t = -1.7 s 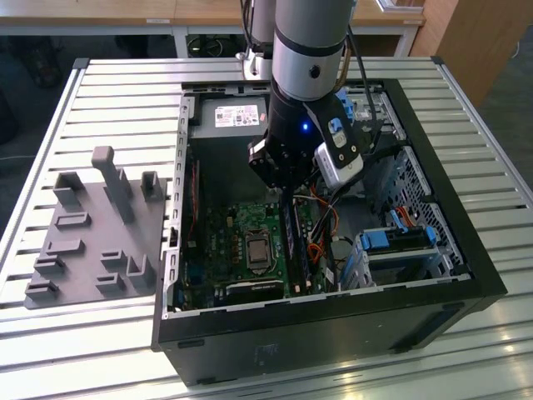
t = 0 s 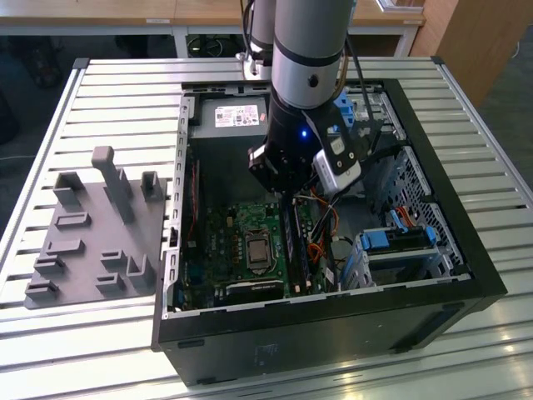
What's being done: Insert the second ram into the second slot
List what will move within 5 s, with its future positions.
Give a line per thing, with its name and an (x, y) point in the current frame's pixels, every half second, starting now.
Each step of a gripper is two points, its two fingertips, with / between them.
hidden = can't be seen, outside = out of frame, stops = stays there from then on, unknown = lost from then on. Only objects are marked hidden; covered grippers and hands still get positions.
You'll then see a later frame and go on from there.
dark RAM stick: (290, 215) (290, 217) (290, 218) (290, 220) (290, 221) (290, 222) (289, 223) (289, 224) stops

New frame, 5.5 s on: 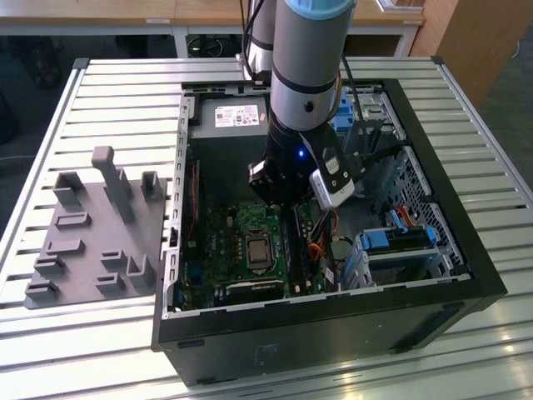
dark RAM stick: (288, 229) (288, 230) (288, 232) (288, 233) (288, 234) (288, 236) (288, 238) (289, 238) (290, 239) stops
gripper: (280, 238)/(278, 238) (280, 239)/(278, 239) (280, 240)/(278, 240) (280, 241)/(278, 241) (280, 242)/(277, 242) (280, 244)/(277, 244) (280, 245)/(278, 245) (281, 245)/(278, 245) (281, 246)/(279, 246) (286, 247)/(283, 247) (290, 248)/(288, 248)

